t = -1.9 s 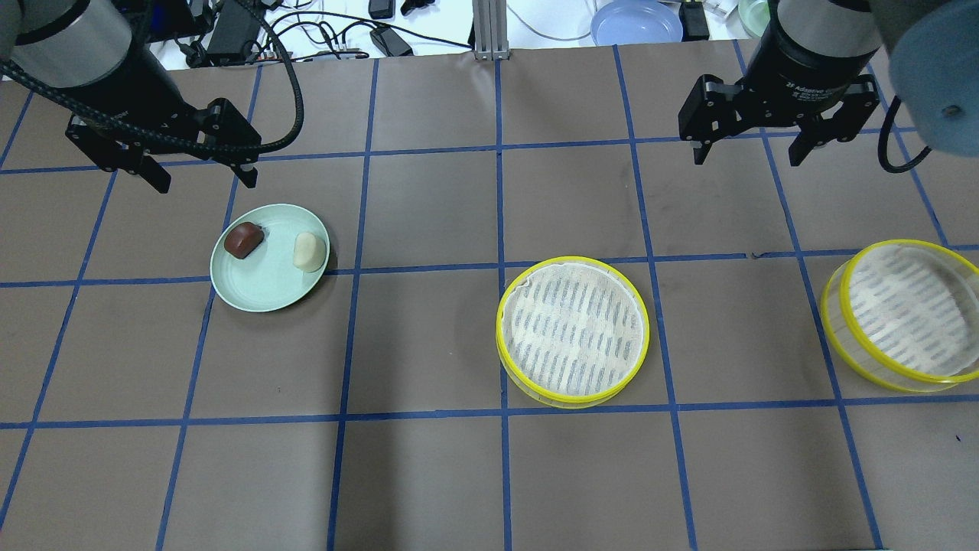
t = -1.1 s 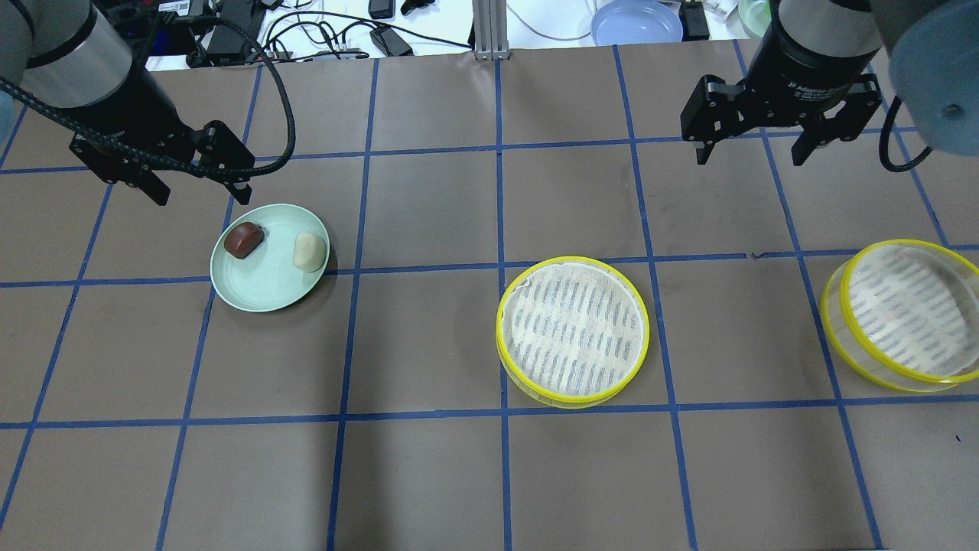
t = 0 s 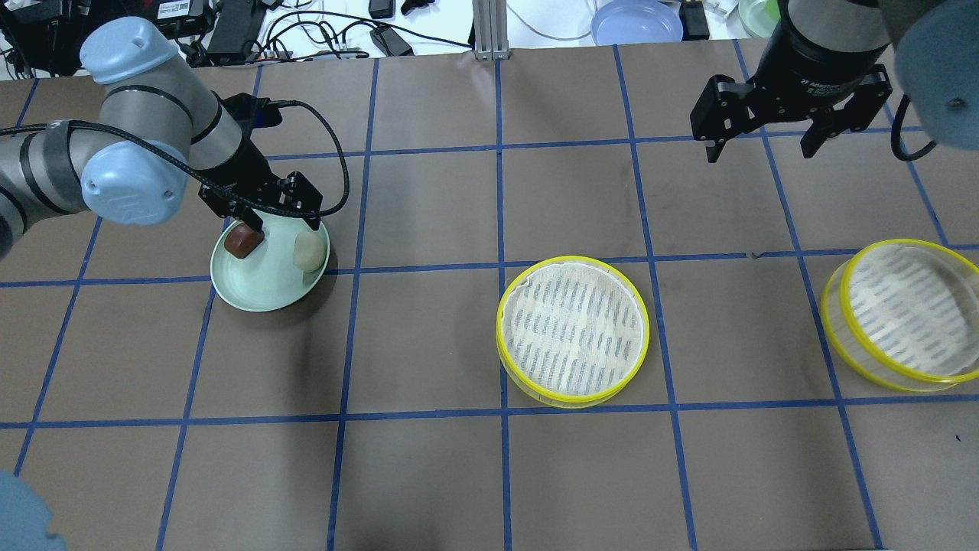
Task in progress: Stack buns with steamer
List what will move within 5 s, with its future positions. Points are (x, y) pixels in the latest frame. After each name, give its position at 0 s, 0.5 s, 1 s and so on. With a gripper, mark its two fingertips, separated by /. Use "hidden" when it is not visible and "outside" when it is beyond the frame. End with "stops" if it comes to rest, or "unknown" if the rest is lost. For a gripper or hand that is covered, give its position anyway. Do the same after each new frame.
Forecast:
white bun: (308, 251) (308, 251) (307, 251) (298, 252) (322, 249) (398, 241) (468, 243) (507, 294) (536, 323) (542, 326) (543, 328)
yellow-rimmed steamer basket: (906, 315) (906, 315) (906, 315) (906, 315) (906, 315) (906, 315) (906, 315) (906, 315) (919, 307) (937, 281) (835, 231)
robot's left gripper: (263, 228)/(316, 226) (276, 243)/(323, 243) (286, 256)/(326, 256) (285, 258)/(311, 257) (279, 246)/(282, 246) (340, 218)/(344, 217) (473, 246)/(476, 245) (522, 309)/(525, 308) (521, 328)/(527, 327) (491, 303)/(541, 289) (404, 223)/(468, 212)
robot's right gripper: (717, 155)/(805, 151) (718, 157)/(806, 153) (718, 159)/(806, 155) (733, 159)/(822, 153) (875, 153)/(961, 142) outside outside outside outside outside (929, 216)/(935, 215)

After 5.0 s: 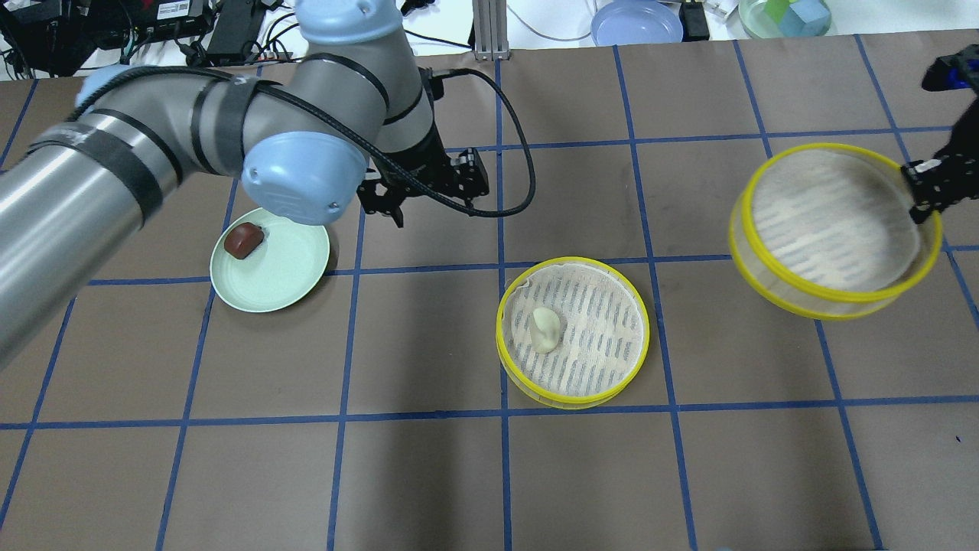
brown bun: (243, 239) (243, 239) (243, 239) (243, 239) (243, 239) (243, 239) (241, 238) (239, 237) (251, 217) (355, 211) (485, 247)
yellow-rimmed steamer basket: (835, 231) (639, 260) (591, 300) (582, 312) stops
robot's left gripper: (404, 223)/(468, 212) (260, 177)/(326, 176) (172, 194)/(230, 197) (202, 214)/(248, 229) (214, 224)/(253, 246) (217, 224)/(254, 244) (226, 232)/(250, 245) (233, 240)/(239, 243) (238, 216)/(244, 217) (352, 201)/(357, 200) (491, 249)/(497, 247)
robot's right gripper: (929, 216)/(935, 215) (720, 244)/(726, 244) (670, 290)/(676, 289) (662, 297)/(667, 296) (661, 298)/(666, 297) (657, 299)/(665, 298) (641, 225)/(699, 215) (657, 120)/(748, 111) (662, 95)/(756, 87) stops

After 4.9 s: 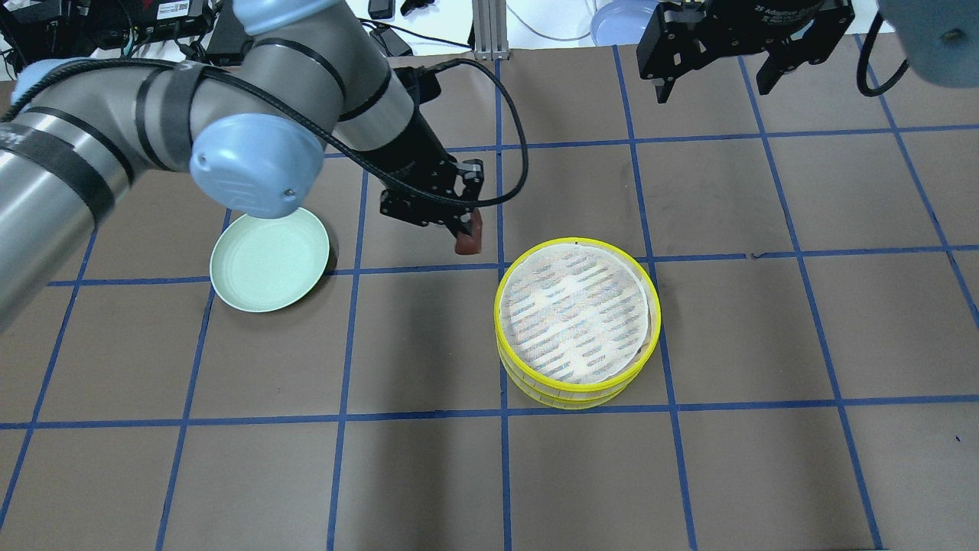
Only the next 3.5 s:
brown bun: (468, 233) (530, 286) (536, 291) (522, 311) (527, 317) stops
robot's left gripper: (460, 232)/(465, 231) (530, 288)/(535, 287) (525, 308)/(538, 303) (469, 291)/(531, 275) (434, 260)/(499, 247) (272, 162)/(350, 155) (135, 149)/(217, 141) (131, 163)/(211, 154)

